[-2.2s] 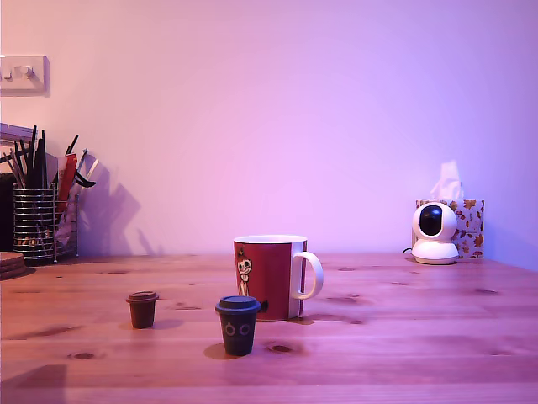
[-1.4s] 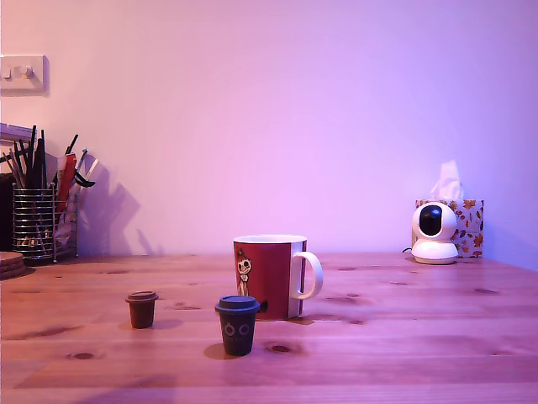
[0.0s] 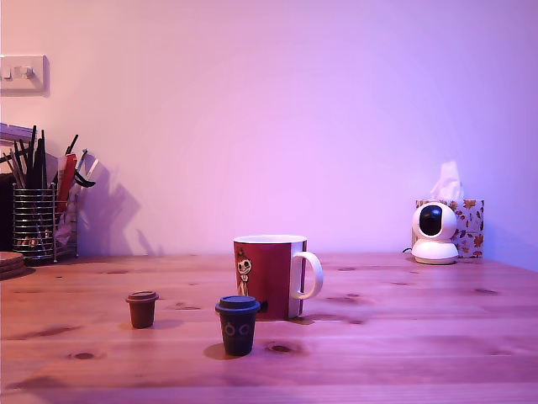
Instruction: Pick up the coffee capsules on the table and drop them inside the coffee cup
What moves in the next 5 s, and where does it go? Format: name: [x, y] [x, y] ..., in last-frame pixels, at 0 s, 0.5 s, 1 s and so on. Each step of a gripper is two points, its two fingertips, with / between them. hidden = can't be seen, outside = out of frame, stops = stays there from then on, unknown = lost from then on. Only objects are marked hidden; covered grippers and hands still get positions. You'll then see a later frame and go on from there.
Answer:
small brown coffee capsule: [142, 309] [142, 309] [142, 309] [142, 309] [142, 309] [142, 309] [142, 309] [142, 309] [146, 302] [152, 268] [159, 189]
gripper: outside [30, 219]/[36, 215] [70, 276]/[82, 275] [101, 317]/[116, 320] [135, 321]/[151, 329] [139, 316]/[158, 323] [155, 313]/[174, 319] [152, 314]/[172, 320] [157, 315]/[165, 318] [163, 292]/[172, 293] [174, 185]/[182, 181]

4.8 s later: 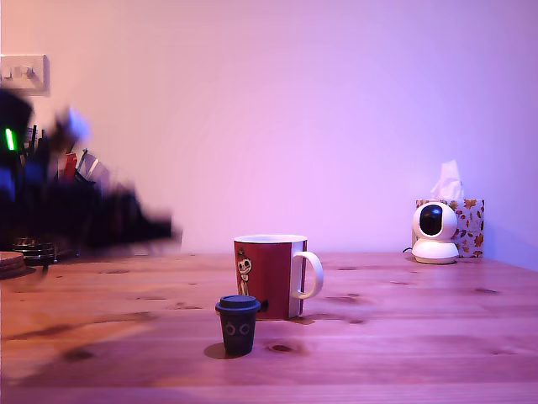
small brown coffee capsule: [156, 229] [189, 157] [236, 141] [244, 147] [250, 169] [256, 191] [260, 205] hidden hidden hidden hidden
gripper: [172, 235]/[180, 233] [200, 170]/[208, 164] [251, 153]/[260, 148] [251, 160]/[261, 156] [262, 206]/[273, 204] [265, 219]/[275, 218] [262, 224]/[273, 222] [253, 224]/[277, 225] [249, 224]/[281, 226] [264, 223]/[274, 223] [302, 192]/[303, 192]

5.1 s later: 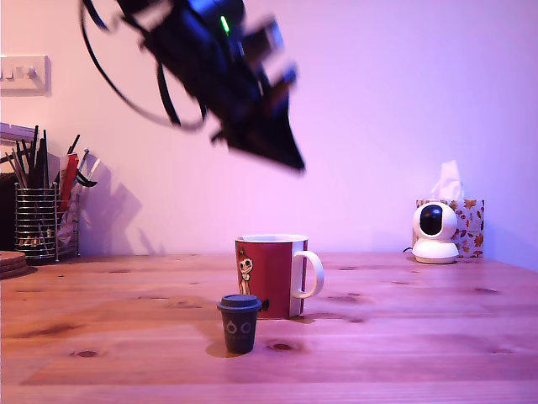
gripper: [302, 175]/[302, 175] [271, 122]/[272, 122] [233, 128]/[233, 127] [201, 175]/[201, 175] [171, 230]/[172, 230] [146, 266]/[146, 266] [144, 270]/[144, 270] [119, 284]/[135, 285] [129, 277]/[148, 284] [144, 304]/[160, 314] [190, 325]/[207, 338]

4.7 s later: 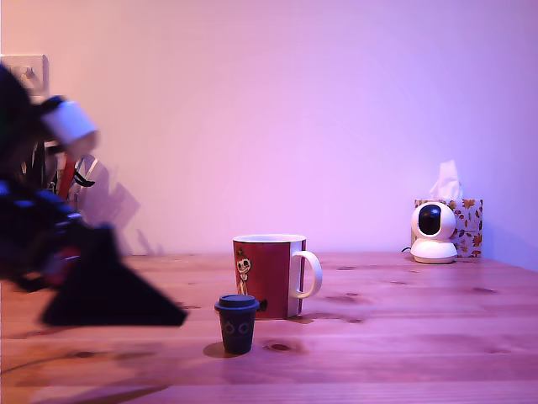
dark blue coffee capsule: [238, 325] [238, 325] [238, 325] [238, 325] [236, 322] [235, 312] [230, 232] [218, 188] [218, 127] [228, 141] [242, 171]
gripper: [168, 306]/[185, 317] [203, 324]/[221, 335] [245, 329]/[265, 340] [260, 336]/[277, 347] [260, 338]/[270, 344] [262, 337]/[272, 341] [256, 249]/[267, 248] [240, 197]/[252, 192] [240, 150]/[254, 140] [241, 151]/[257, 141] [257, 201]/[271, 195]

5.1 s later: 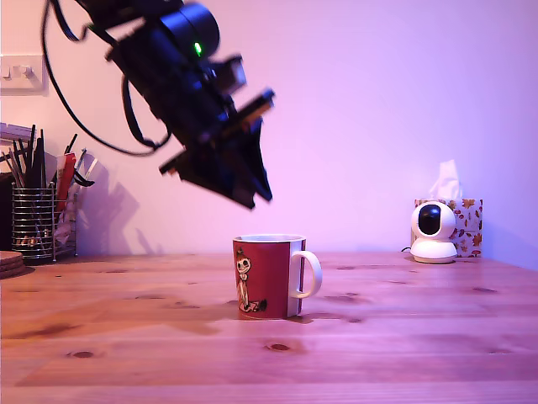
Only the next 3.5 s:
gripper: [258, 210]/[272, 204] [270, 230]/[285, 224] [261, 235]/[288, 225] [252, 240]/[295, 225] [264, 221]/[284, 213] [268, 200]/[269, 200] [247, 140]/[248, 140] [188, 96]/[188, 96]

